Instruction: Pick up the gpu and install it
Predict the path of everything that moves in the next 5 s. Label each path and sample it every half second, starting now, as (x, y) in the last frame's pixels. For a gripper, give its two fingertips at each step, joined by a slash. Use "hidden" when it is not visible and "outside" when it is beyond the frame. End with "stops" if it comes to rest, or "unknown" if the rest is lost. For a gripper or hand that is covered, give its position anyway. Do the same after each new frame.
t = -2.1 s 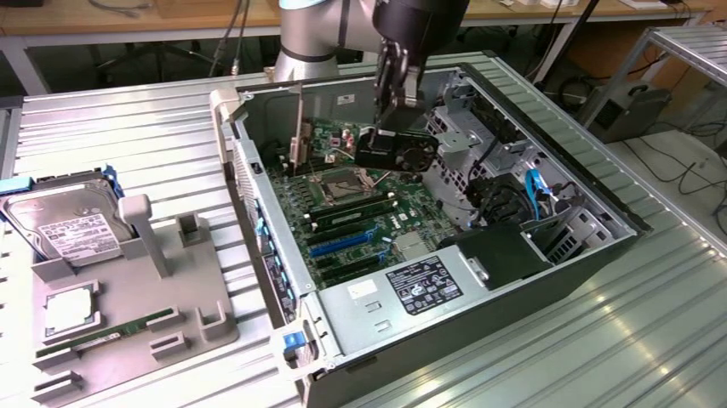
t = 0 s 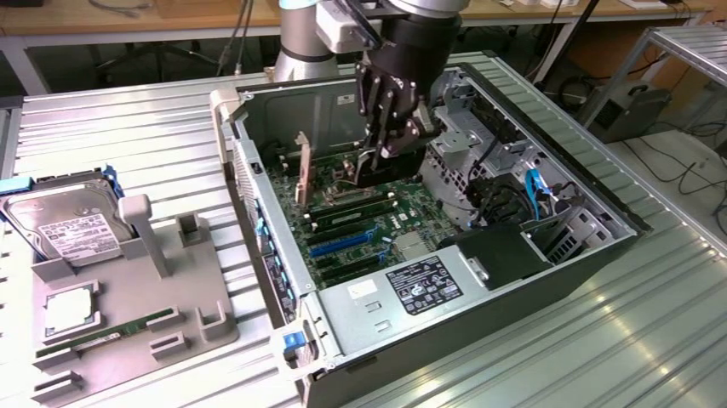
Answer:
graphics card with black cooler: (361, 169) (359, 176) (357, 182) (355, 189) (353, 196) (352, 200) (350, 205) (348, 209) (346, 213) stops
gripper: (372, 158)/(379, 167) (368, 165)/(374, 174) (364, 171)/(370, 180) (361, 180)/(367, 190) (361, 189)/(367, 198) (358, 196)/(363, 205) (355, 201)/(360, 210) (354, 204)/(359, 213) (352, 208)/(357, 217) (351, 211)/(356, 220) (348, 213)/(354, 222)

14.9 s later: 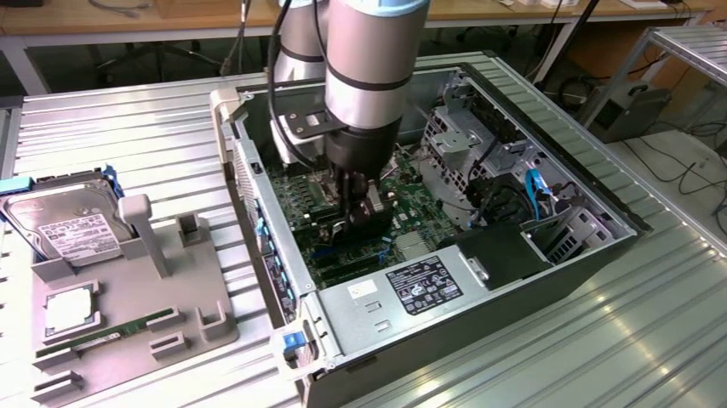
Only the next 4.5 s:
gripper: (346, 212)/(353, 226) (343, 209)/(350, 222) (343, 213)/(344, 214) (342, 214)/(342, 215) (341, 217)/(341, 218) (340, 219)/(340, 219) (338, 221)/(338, 221) (337, 222)/(337, 222) (338, 216)/(338, 217) (340, 209)/(340, 210)

